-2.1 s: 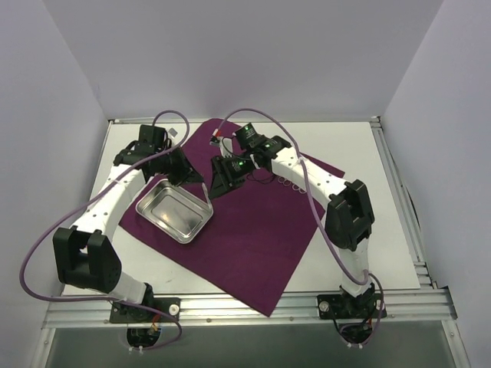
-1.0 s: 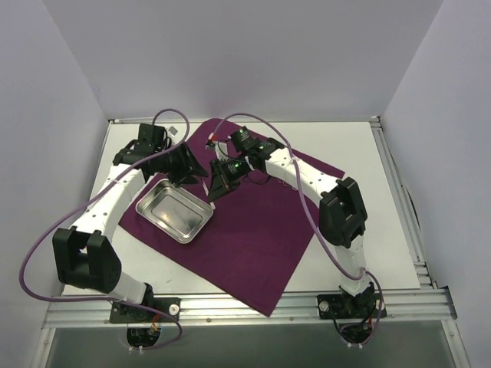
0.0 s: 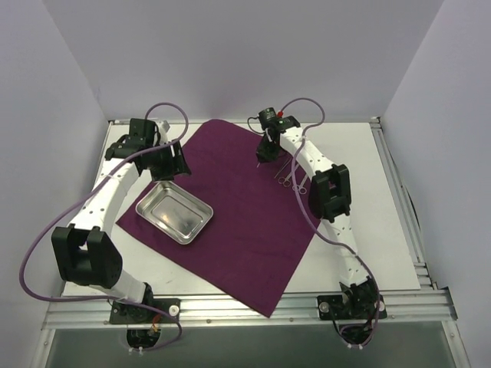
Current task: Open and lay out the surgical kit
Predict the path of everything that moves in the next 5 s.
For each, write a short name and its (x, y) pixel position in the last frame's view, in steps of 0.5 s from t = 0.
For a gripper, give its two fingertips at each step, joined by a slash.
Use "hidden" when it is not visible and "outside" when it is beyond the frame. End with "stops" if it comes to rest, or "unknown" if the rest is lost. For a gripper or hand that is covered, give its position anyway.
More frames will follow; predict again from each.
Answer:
steel tweezers: (263, 156) (271, 161) (276, 163) stops
robot's left gripper: (173, 176)/(191, 171) (172, 175)/(189, 170) (172, 177)/(189, 172) (174, 179)/(190, 174) (174, 179)/(190, 173) (173, 179)/(189, 173) (169, 180)/(186, 173) (162, 207)/(176, 200) (171, 222)/(185, 214) (170, 230)/(184, 223) (174, 233)/(184, 228)
robot's right gripper: (259, 160)/(259, 160) (268, 166)/(268, 166) (273, 167)/(273, 167) (272, 168)/(272, 168) (271, 170)/(271, 170) (269, 169)/(271, 171) (265, 164)/(274, 170) (256, 149)/(270, 153) (259, 173)/(273, 175) (268, 175)/(280, 177) (269, 173)/(281, 176)

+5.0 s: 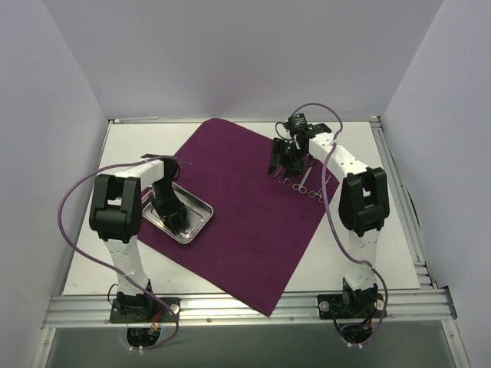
steel tweezers: (172, 227) (173, 225) (189, 196) (204, 166) (212, 157) (214, 155) (216, 156) (219, 157) (222, 158) (222, 159) (229, 153)
robot's left gripper: (174, 233)/(184, 228) (179, 230)/(179, 230) (176, 205)/(176, 205) (206, 165)/(206, 165) (214, 159)/(214, 159) (215, 154)/(215, 154) (217, 158)/(217, 158) (217, 157)/(217, 157) (221, 159)/(221, 159) (219, 159)/(221, 157) (206, 168)/(214, 161)
robot's right gripper: (269, 173)/(281, 176) (270, 173)/(282, 176) (260, 168)/(273, 170) (223, 163)/(228, 168) (223, 153)/(222, 159) (220, 160)/(223, 163) (223, 170)/(226, 171) (218, 173)/(220, 173) (217, 166)/(217, 167) (219, 167)/(220, 167) (223, 166)/(223, 166)

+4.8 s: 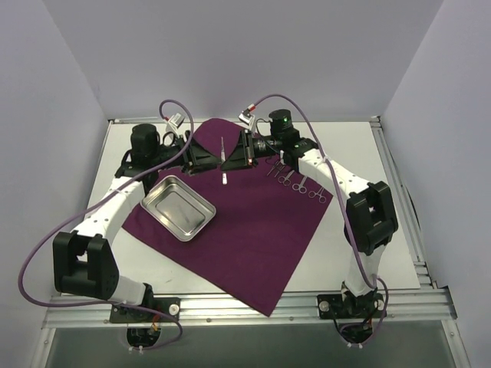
steel tweezers: (223, 160) (239, 140) (258, 148) (264, 156) (268, 159) stops
robot's left gripper: (216, 165)/(221, 159) (186, 172)/(200, 165) (177, 182)/(193, 178) (178, 184)/(194, 180) (179, 186)/(195, 182) (179, 186)/(195, 181) (178, 186)/(195, 181) (178, 186)/(194, 181) (169, 198)/(184, 194) (174, 210)/(189, 206) (183, 231)/(196, 226)
robot's right gripper: (221, 169)/(222, 169) (235, 146)/(235, 146) (255, 151)/(255, 151) (261, 158)/(262, 158) (265, 162)/(266, 162) (266, 162)/(266, 162) (264, 162)/(266, 163) (264, 160)/(270, 164) (267, 132)/(277, 136) (290, 134)/(301, 138) (290, 148)/(300, 151)

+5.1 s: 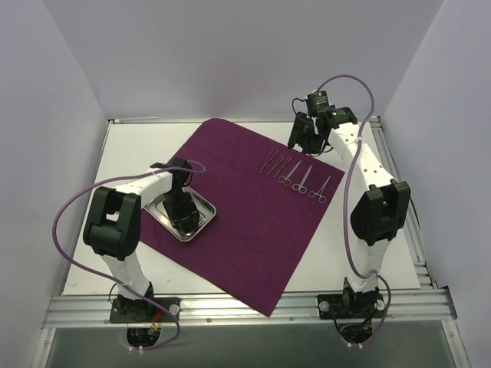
slim steel scalpel handle: (186, 223) (186, 223) (187, 216) (189, 205) (195, 185) (207, 162) (216, 153) (223, 156) (223, 157) (223, 157) (230, 144)
robot's left gripper: (185, 233)/(197, 227) (188, 232)/(196, 229) (190, 231)/(190, 231) (187, 210)/(187, 210) (188, 205)/(188, 205) (210, 177)/(210, 177) (222, 169)/(222, 169) (227, 172)/(227, 172) (228, 174)/(228, 174) (224, 176)/(229, 172) (194, 184)/(208, 180)
robot's right gripper: (290, 147)/(300, 151) (290, 147)/(300, 151) (290, 149)/(300, 152) (288, 149)/(298, 152) (276, 149)/(286, 152) (234, 154)/(240, 158) (222, 147)/(225, 149) (217, 148)/(219, 150) (216, 153)/(216, 154) (216, 156)/(217, 156) (224, 138)/(226, 139)

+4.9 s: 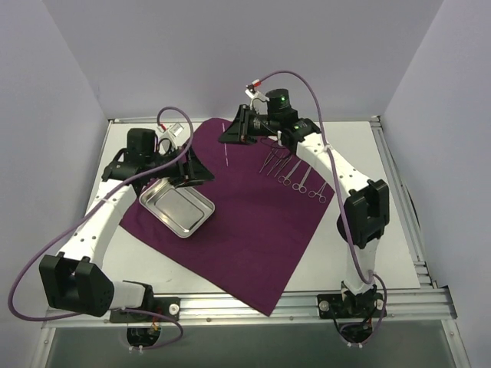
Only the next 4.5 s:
slim steel scalpel handle: (226, 144) (241, 142) (249, 148) (257, 153) (259, 155) stops
robot's left gripper: (203, 181)/(214, 176) (185, 190)/(201, 186) (186, 196)/(201, 192) (186, 198)/(201, 193) (187, 198)/(202, 194) (186, 198)/(201, 194) (186, 199)/(201, 194) (187, 200)/(201, 195) (186, 201)/(200, 195) (182, 199)/(197, 193)
robot's right gripper: (220, 140)/(221, 141) (239, 138)/(240, 138) (254, 147)/(255, 147) (258, 150)/(259, 151) (260, 150)/(261, 151) (261, 154)/(262, 155) (260, 153)/(262, 155) (258, 151)/(262, 155) (255, 148)/(264, 155) (251, 131)/(270, 144)

